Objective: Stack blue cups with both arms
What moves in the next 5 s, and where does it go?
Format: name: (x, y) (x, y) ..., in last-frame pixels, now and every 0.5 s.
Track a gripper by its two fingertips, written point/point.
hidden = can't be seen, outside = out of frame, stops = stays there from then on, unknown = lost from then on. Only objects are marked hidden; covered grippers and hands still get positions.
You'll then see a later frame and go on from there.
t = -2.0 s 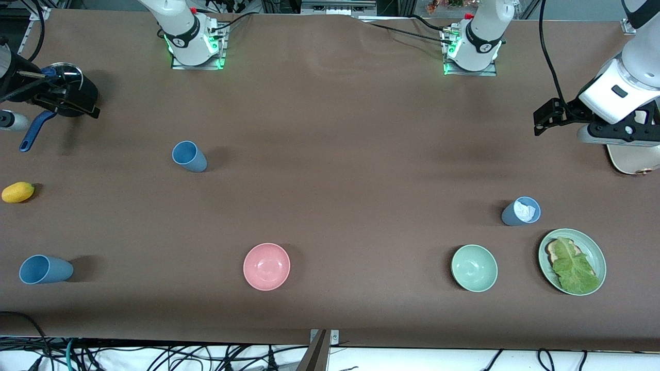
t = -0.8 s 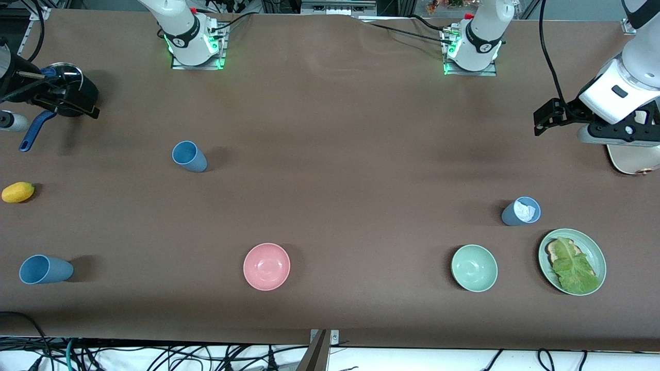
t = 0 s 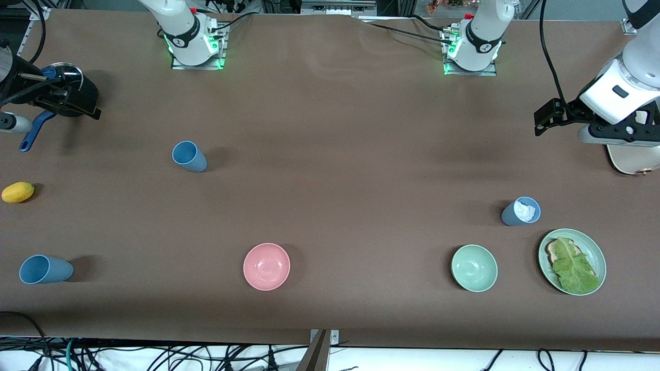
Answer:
blue cup with white contents: (521, 211) (521, 211) (521, 211) (521, 211) (521, 211) (521, 211) (521, 211) (520, 211) (519, 211) (517, 212) (506, 217)
robot's left gripper: (538, 132)/(580, 135) (542, 132)/(584, 135) (543, 133)/(584, 135) (543, 133)/(584, 135) (546, 134)/(588, 136) (546, 135)/(588, 137) (575, 160)/(615, 160) (558, 194)/(590, 196) (532, 210)/(559, 211) (525, 213)/(532, 214) (518, 219)/(519, 219)

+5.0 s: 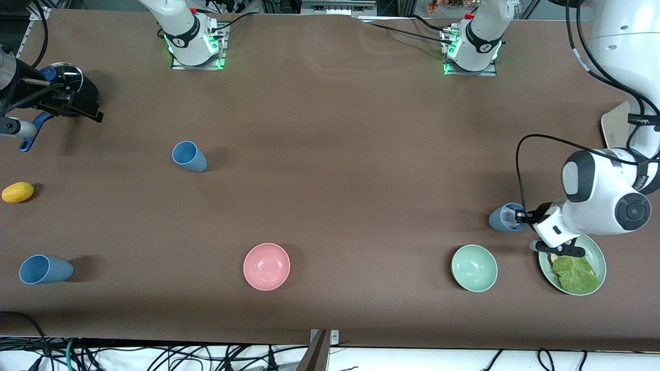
blue cup with white contents: (506, 217) (439, 200) (378, 173) (352, 172) stops
robot's left gripper: (519, 219)/(519, 219) (454, 201)/(454, 201) (389, 172)/(389, 172) (363, 170)/(363, 170) (357, 170)/(369, 169) (391, 171)/(423, 163) (452, 157)/(489, 150) (516, 151)/(556, 148) (519, 142)/(559, 138) stops
robot's right gripper: (61, 113)/(100, 118) (61, 113)/(100, 119) (61, 113)/(100, 119) (61, 113)/(100, 119) (66, 118)/(105, 124) (106, 151)/(138, 156) (136, 160)/(164, 165) (141, 154)/(168, 158) (149, 156)/(177, 156) (153, 156)/(181, 156) (160, 156)/(180, 156)

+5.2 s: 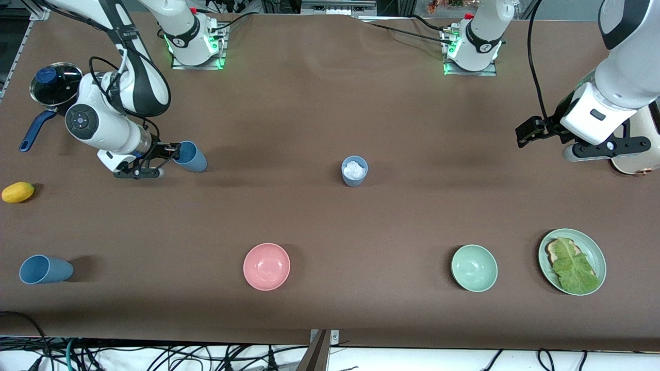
empty blue cup: (189, 157) (187, 158) (185, 161) (192, 167) (233, 167) (278, 165) (318, 161) (343, 153) (351, 155) stops
robot's right gripper: (166, 157)/(177, 157) (172, 157)/(173, 157) (170, 159)/(171, 159) (174, 166)/(175, 166) (215, 167)/(217, 167) (269, 165)/(271, 166) (304, 151)/(305, 151) (328, 144)/(330, 145) (336, 149)/(338, 149) stops

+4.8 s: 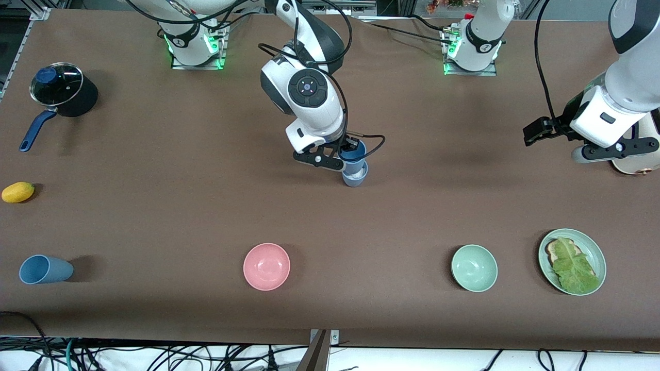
robot's right gripper: (338, 150)/(339, 150) (338, 151)/(340, 151) (339, 153)/(341, 153) (339, 154)/(341, 155) (339, 155)/(340, 156) (337, 156)/(341, 157) (331, 154)/(350, 159) (314, 156)/(344, 162) (243, 162)/(277, 166) (189, 175)/(223, 184) (118, 175)/(152, 186)

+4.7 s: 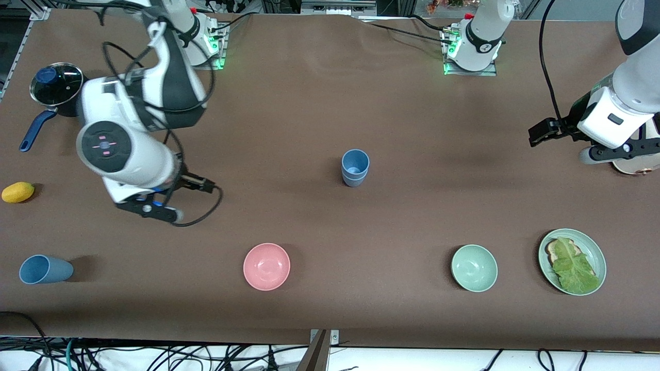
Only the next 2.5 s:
robot's right gripper: (169, 177)/(203, 187) (88, 159)/(125, 166) (71, 99)/(112, 108) (54, 92)/(96, 100) (52, 103)/(94, 108) (48, 111)/(90, 115)

